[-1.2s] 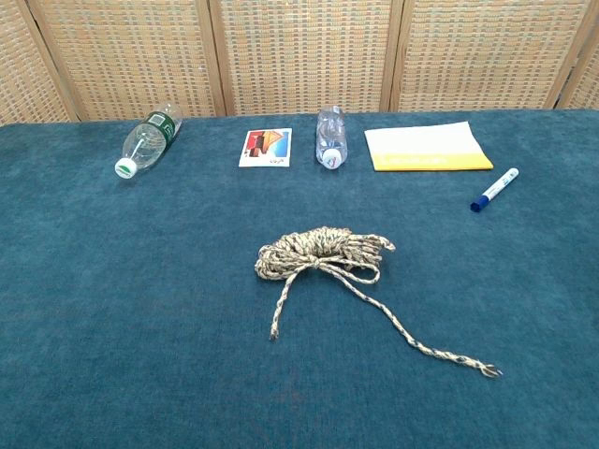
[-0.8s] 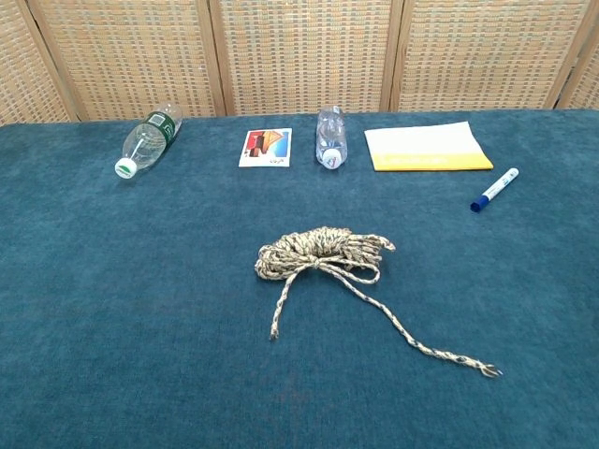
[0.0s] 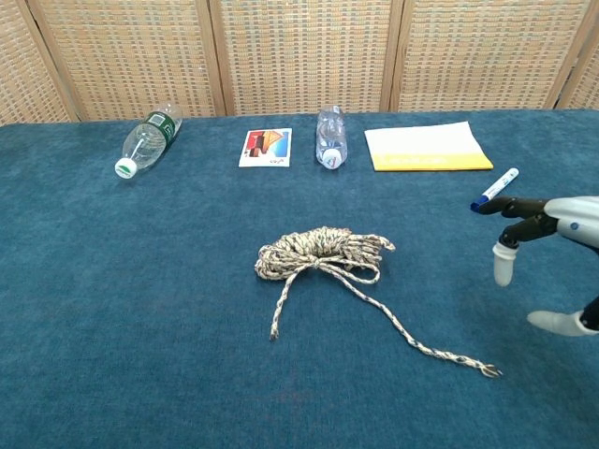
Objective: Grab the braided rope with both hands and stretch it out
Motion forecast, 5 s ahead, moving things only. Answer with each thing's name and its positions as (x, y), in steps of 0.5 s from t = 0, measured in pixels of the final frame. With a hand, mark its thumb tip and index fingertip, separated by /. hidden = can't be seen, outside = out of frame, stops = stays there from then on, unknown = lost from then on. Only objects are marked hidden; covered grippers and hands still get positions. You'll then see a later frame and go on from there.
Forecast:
left robot hand: outside outside outside outside outside outside outside (108, 266)/(157, 218) (214, 293)/(239, 277) (245, 315)/(263, 304) (263, 333)/(281, 325)
right robot hand: (529, 318)/(503, 284) (487, 351)/(464, 323) (477, 366)/(460, 341) (470, 373)/(458, 354) (465, 365)/(457, 354) (462, 349)/(458, 345) (465, 333)/(461, 328) (463, 332)/(459, 328) (463, 332)/(460, 328) (459, 330)/(455, 326) (458, 330)/(454, 327)

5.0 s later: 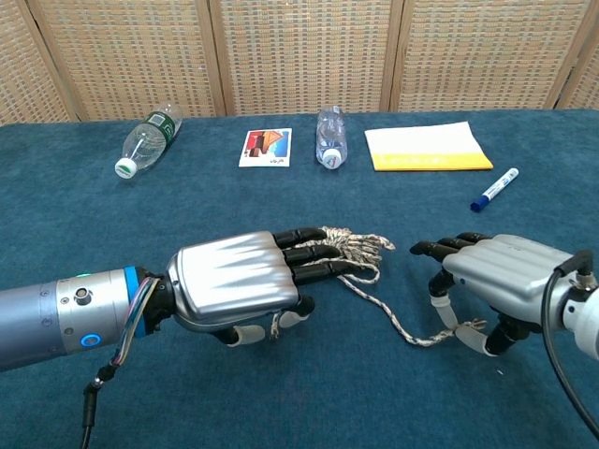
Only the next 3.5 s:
braided rope bundle: (329, 262) (329, 262) (329, 262) (329, 261) (324, 258) (321, 253) (323, 257) (323, 261)
left robot hand: (263, 333)/(281, 325) (270, 335)/(281, 329) (276, 335)/(282, 331) (271, 328)/(277, 324) (231, 282)/(236, 277) (147, 227)/(151, 223) (98, 214)/(101, 208) (70, 224)/(116, 141)
right robot hand: (458, 330)/(454, 327) (460, 330)/(456, 327) (462, 330)/(458, 327) (464, 328)/(460, 325) (474, 305)/(470, 302) (545, 249)/(541, 245) (592, 240)/(591, 235) (597, 240)/(576, 161)

